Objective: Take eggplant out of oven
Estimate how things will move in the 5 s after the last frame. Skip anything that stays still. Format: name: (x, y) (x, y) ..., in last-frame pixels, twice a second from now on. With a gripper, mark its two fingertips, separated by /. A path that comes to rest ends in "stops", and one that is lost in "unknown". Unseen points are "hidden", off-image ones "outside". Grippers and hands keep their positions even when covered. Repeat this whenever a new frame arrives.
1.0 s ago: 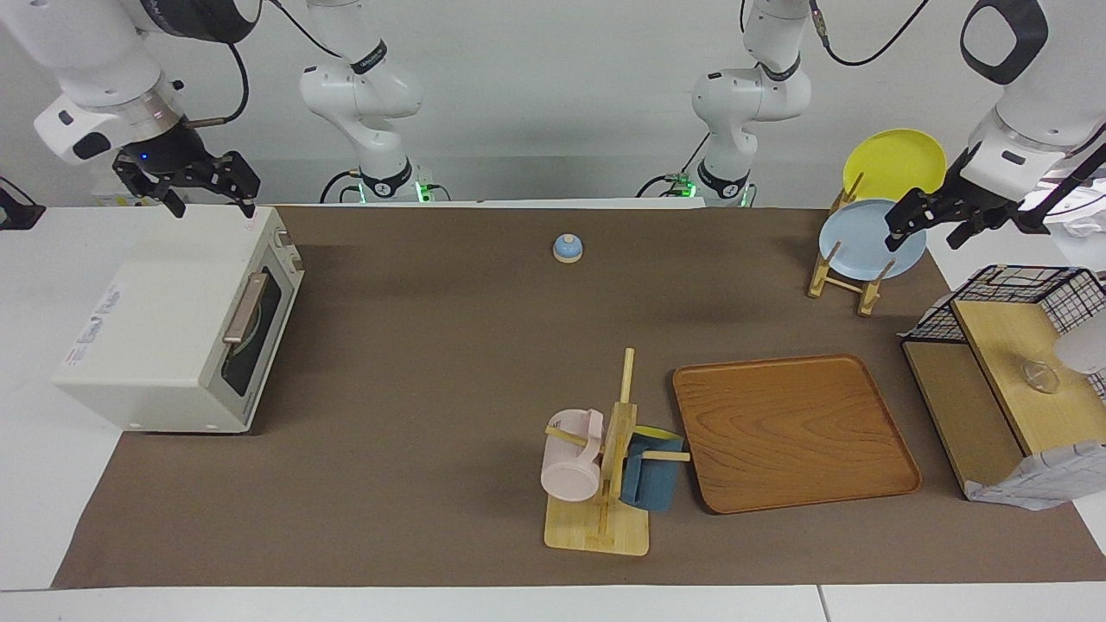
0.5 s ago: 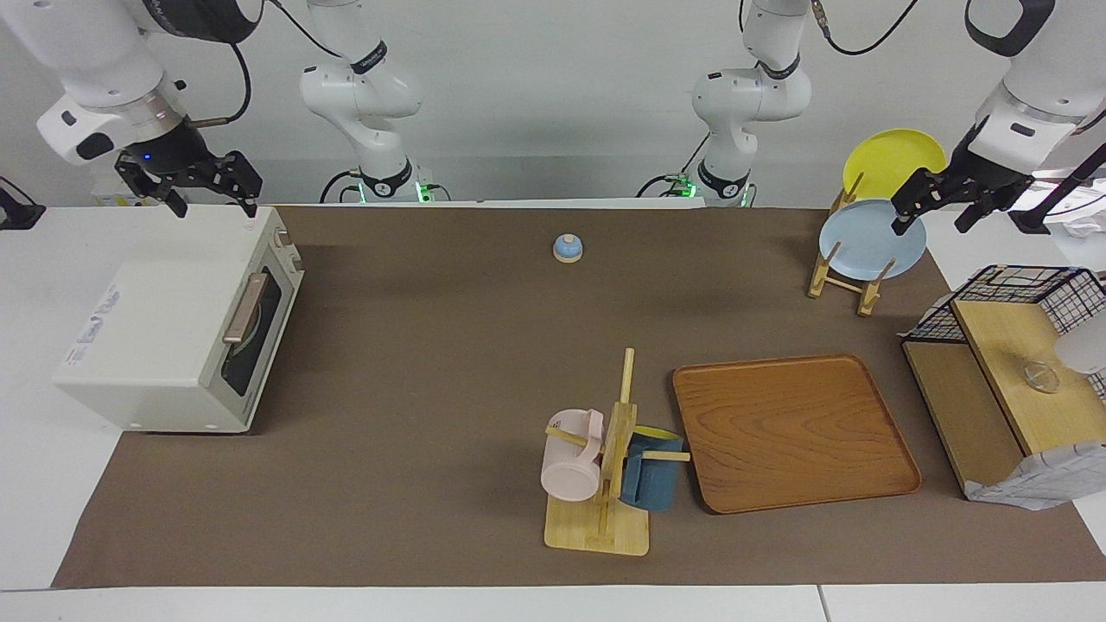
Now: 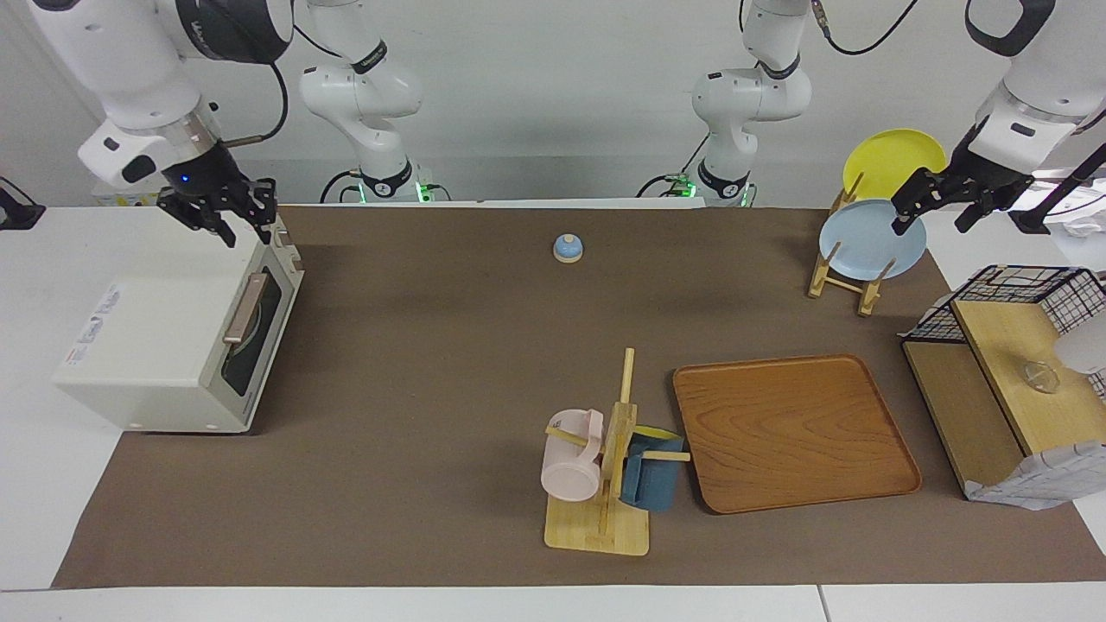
oven door with glass window: (256, 328) (256, 328) (256, 328) (256, 329) (273, 341) (299, 352) (313, 358) stops
left gripper: (232, 245)/(268, 242) (244, 285)/(261, 273) (242, 301)/(261, 285) (254, 308)/(273, 294) (304, 321)/(320, 309) (342, 354)/(358, 341) (371, 363)/(391, 357) (334, 349)/(365, 345) (291, 342)/(328, 335) (297, 342)/(326, 335) (303, 338)/(318, 330)

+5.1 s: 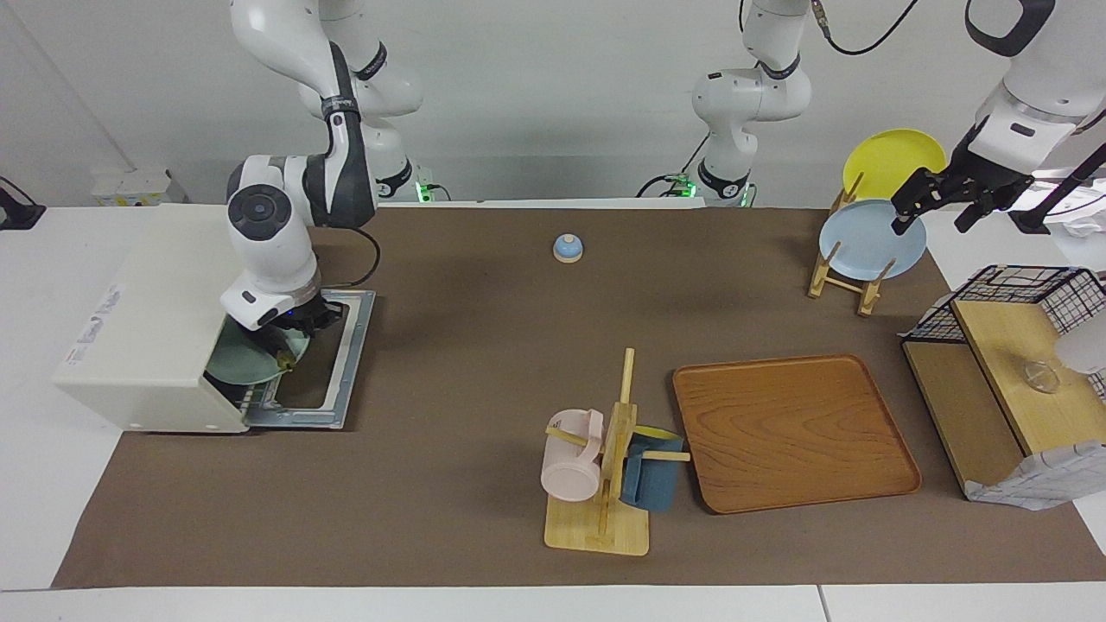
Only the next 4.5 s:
pale green plate: (256, 342) (308, 338) (444, 329) (540, 337) (575, 342) (586, 347) stops
dark purple eggplant: (271, 340) (294, 359) (430, 354) (531, 356) (584, 350) (617, 344) (617, 344) (619, 345) (641, 357) (761, 405)
left gripper: (304, 337)/(316, 328) (359, 325)/(370, 316) (496, 323)/(506, 315) (588, 331)/(598, 323) (621, 338)/(635, 333) (618, 345)/(640, 346) (449, 359)/(467, 358) (385, 375)/(394, 368) (365, 370)/(376, 364) (355, 361)/(367, 354)
right gripper: (897, 233)/(961, 232) (897, 233)/(961, 231) (896, 230)/(958, 228) (896, 227)/(956, 224) (849, 254)/(903, 249) (772, 297)/(821, 290) (643, 344)/(690, 331) (602, 349)/(639, 342) (623, 353)/(653, 347) (747, 402)/(773, 395)

